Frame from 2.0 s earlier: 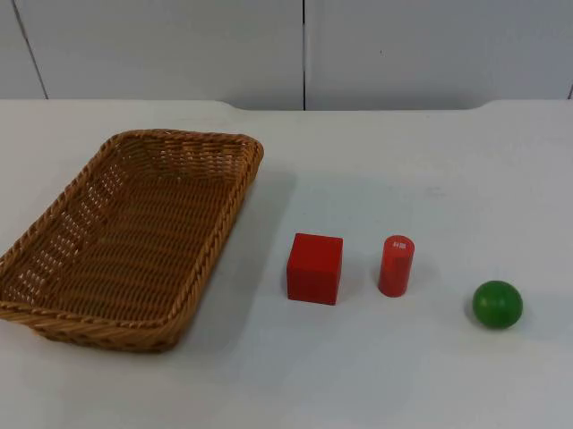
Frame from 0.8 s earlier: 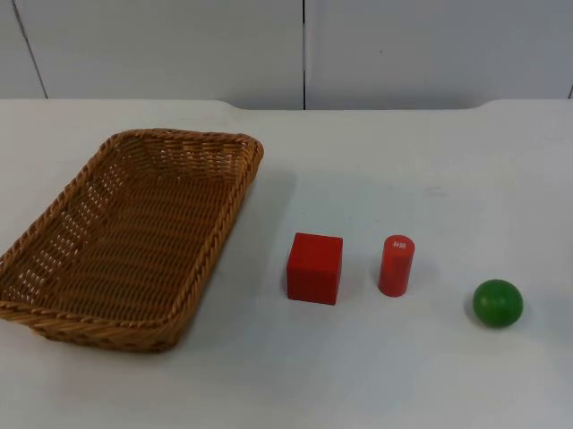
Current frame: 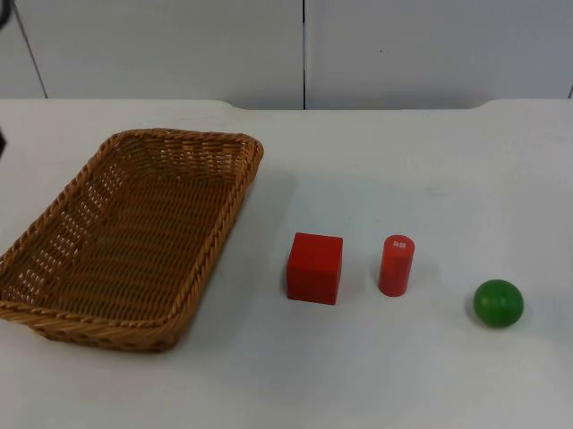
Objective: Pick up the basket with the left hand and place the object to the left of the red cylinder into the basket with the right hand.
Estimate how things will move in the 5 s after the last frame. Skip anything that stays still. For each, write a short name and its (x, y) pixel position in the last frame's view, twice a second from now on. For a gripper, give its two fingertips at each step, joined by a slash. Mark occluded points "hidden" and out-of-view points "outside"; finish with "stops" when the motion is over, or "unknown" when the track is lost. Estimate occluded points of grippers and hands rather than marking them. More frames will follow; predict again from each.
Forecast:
brown wicker basket: (131, 236) (131, 236) (131, 236) (140, 237) (133, 242) (111, 248) (90, 255) (89, 246) (88, 231) (94, 240) (95, 243)
robot's left gripper: outside outside/(58, 171) (47, 227)/(108, 232) (87, 246)/(99, 247) (54, 215)/(63, 213) outside outside outside outside outside/(7, 249) outside/(8, 255)
robot's right gripper: outside outside outside outside outside outside outside outside outside (331, 193)/(372, 140) (295, 283)/(325, 227)

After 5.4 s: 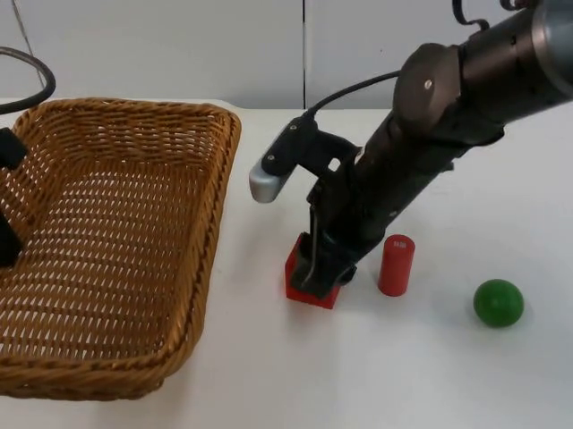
brown wicker basket: (95, 246) (95, 246) (95, 246) (95, 246) (95, 246) (95, 249) (96, 251) (96, 251) (96, 251) (101, 244) (165, 239)
red cube: (315, 271) (324, 129) (352, 64) (285, 86) (195, 131) (167, 176) (173, 193) (173, 192) (173, 192) (176, 185) (239, 190)
robot's left gripper: outside/(8, 255) outside/(8, 255) outside/(8, 255) outside/(8, 255) outside/(8, 255) outside/(9, 255) outside/(9, 255) outside/(10, 255) outside/(10, 255) (6, 256)/(17, 252) (110, 254)/(119, 251)
robot's right gripper: (301, 285)/(316, 255) (315, 118)/(332, 84) (345, 57)/(366, 24) (231, 30)/(259, 0) (130, 122)/(163, 96) (128, 166)/(169, 132) outside outside outside outside outside

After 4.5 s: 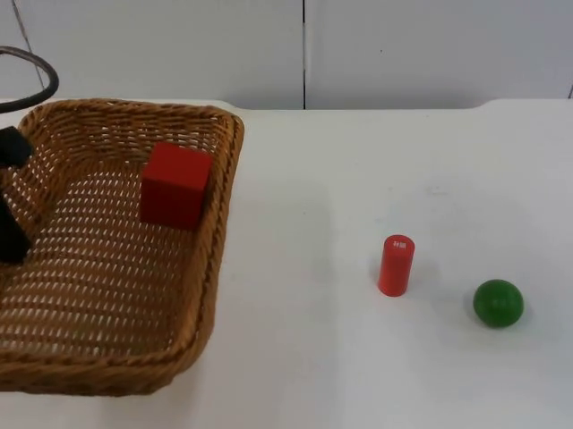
brown wicker basket: (101, 244) (165, 239) (186, 232) stops
red cube: (176, 185) (239, 190) (252, 187) stops
robot's left gripper: (6, 256)/(17, 252) (110, 254)/(119, 251) (139, 245)/(147, 242) (102, 226)/(161, 212) (8, 56)/(84, 42) outside outside outside outside outside outside

